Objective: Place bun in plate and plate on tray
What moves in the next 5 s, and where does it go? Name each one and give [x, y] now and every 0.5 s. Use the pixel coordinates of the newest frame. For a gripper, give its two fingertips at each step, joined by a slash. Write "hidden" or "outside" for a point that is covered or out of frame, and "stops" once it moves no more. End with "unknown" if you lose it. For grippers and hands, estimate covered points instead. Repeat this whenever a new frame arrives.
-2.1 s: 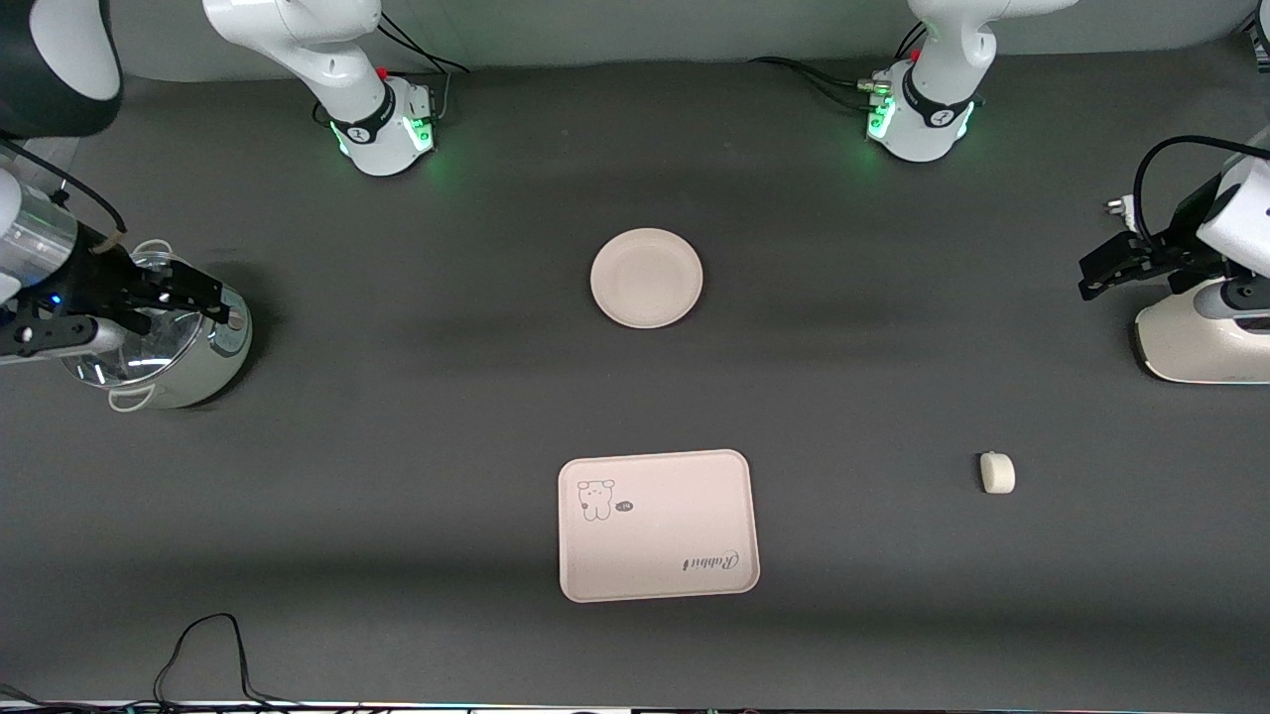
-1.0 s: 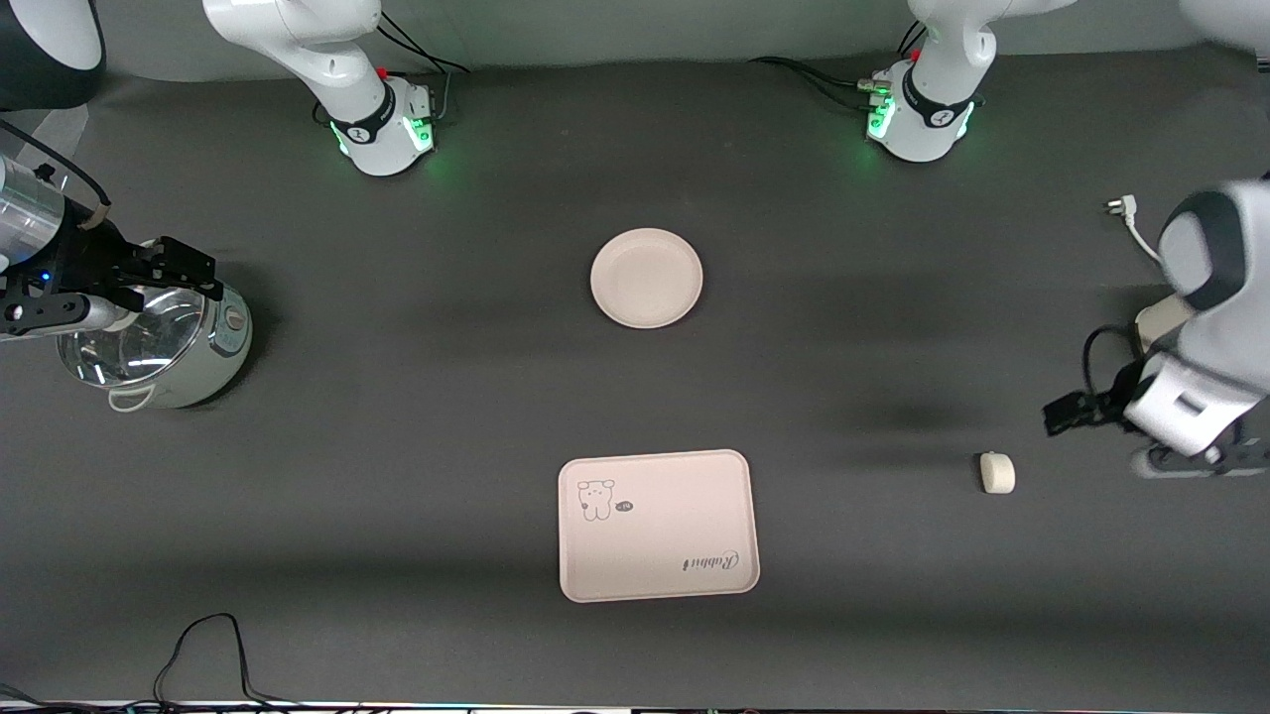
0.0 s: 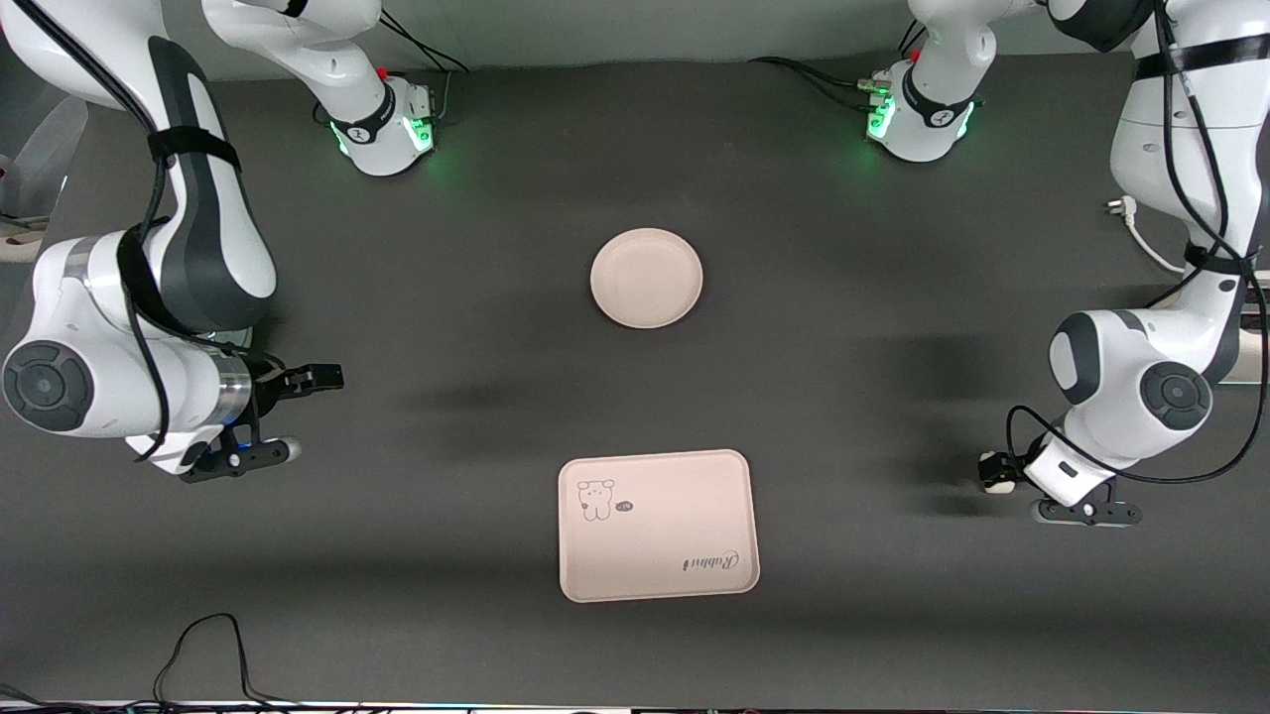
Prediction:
small white bun: [996, 472] [996, 472] [998, 474] [982, 448] [876, 373] [732, 321] hidden hidden hidden hidden [623, 280]
robot's left gripper: [989, 482]/[1047, 484] [979, 481]/[1030, 483] [993, 484]/[1005, 485] [990, 467]/[1001, 467] [885, 389]/[897, 386] [707, 320]/[722, 314] [619, 286]/[633, 281] [615, 284]/[629, 279] [608, 292]/[646, 279] [622, 316]/[670, 296] [738, 361]/[795, 336]
robot's right gripper: [274, 396]/[335, 382] [329, 378]/[383, 365] [436, 363]/[490, 353] [423, 366]/[476, 360] [424, 353]/[468, 356] [433, 348]/[464, 346] [444, 313]/[477, 308] [449, 291]/[484, 286] [455, 286]/[490, 280] [463, 285]/[497, 280] [522, 276]/[559, 273]

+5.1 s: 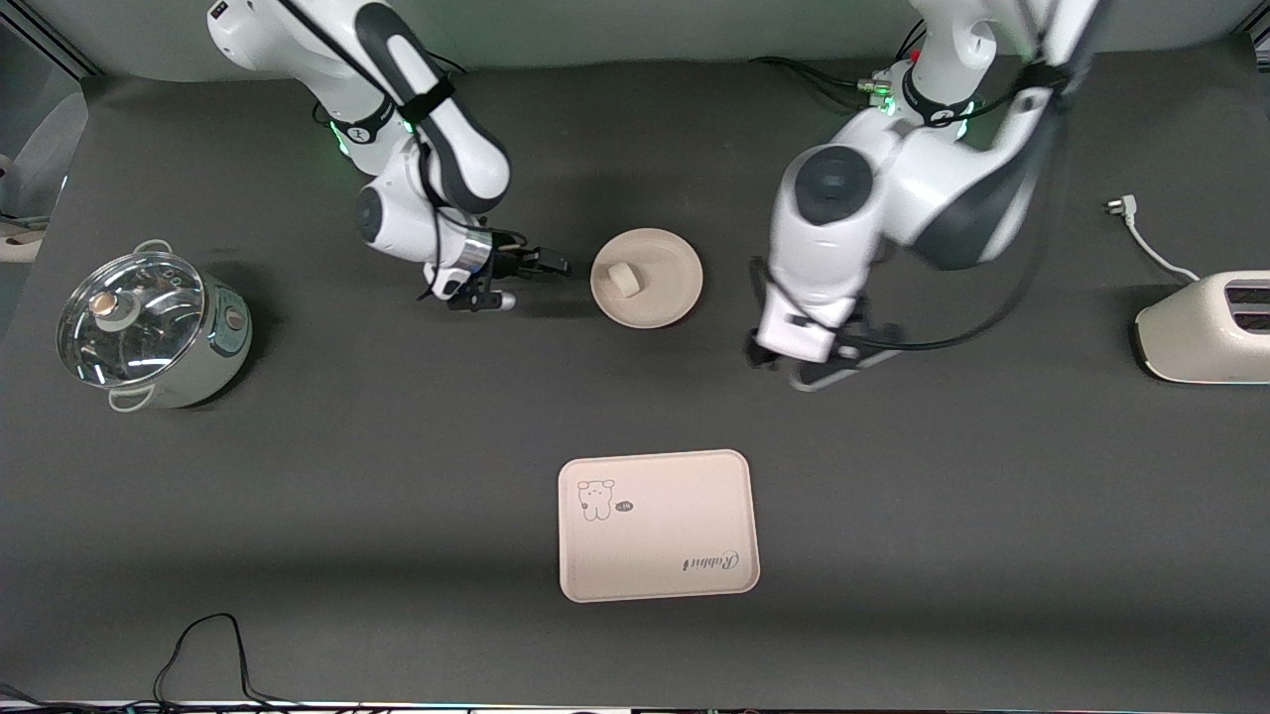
small white bun: [623, 280] [623, 280] [622, 280] [620, 281] [619, 283] [619, 288] [612, 292] [583, 304] [561, 344] [558, 442] [593, 492]
round pale plate: [647, 278] [647, 278] [650, 278] [654, 278] [657, 279] [655, 284] [650, 287] [624, 297] [607, 334] [604, 434] [638, 489]
robot's left gripper: [770, 364]/[829, 337] [948, 373]/[1016, 348] [1049, 361]/[1121, 340] [1080, 337]/[1156, 323] [1078, 331]/[1155, 319] [1101, 307]/[1184, 294] [1100, 307]/[1183, 297] [1113, 293]/[1199, 284] [1102, 323]/[1184, 312] [1099, 333]/[1181, 323] [1098, 334]/[1180, 323]
robot's right gripper: [531, 274]/[568, 271] [551, 266]/[588, 267] [572, 265]/[607, 266] [595, 271]/[615, 272] [605, 271]/[609, 272] [605, 274]/[607, 274] [603, 282]/[605, 282] [564, 288]/[566, 288] [538, 323]/[540, 322] [531, 431]/[533, 431] [580, 479]/[581, 479]

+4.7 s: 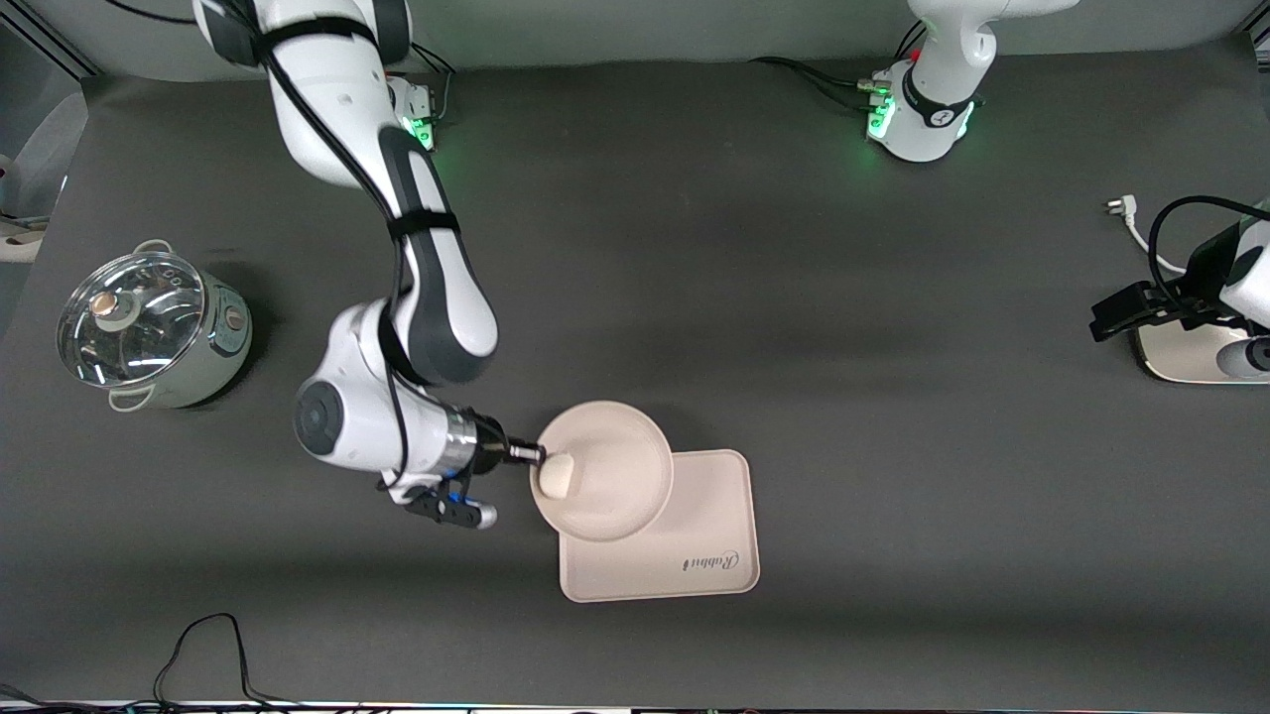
small white bun: [556, 476] [610, 499] [615, 509] [617, 513] [636, 523] stops
round pale plate: [601, 470] [654, 497] [657, 507] stops
robot's right gripper: [540, 459]/[542, 459] [596, 482]/[597, 482] [601, 491]/[602, 491] [593, 493]/[604, 496] [576, 489]/[616, 501] [572, 481]/[618, 489] [473, 449]/[527, 445] [287, 366]/[350, 357] [198, 340]/[269, 330] [190, 344]/[258, 336] [178, 337]/[247, 332]

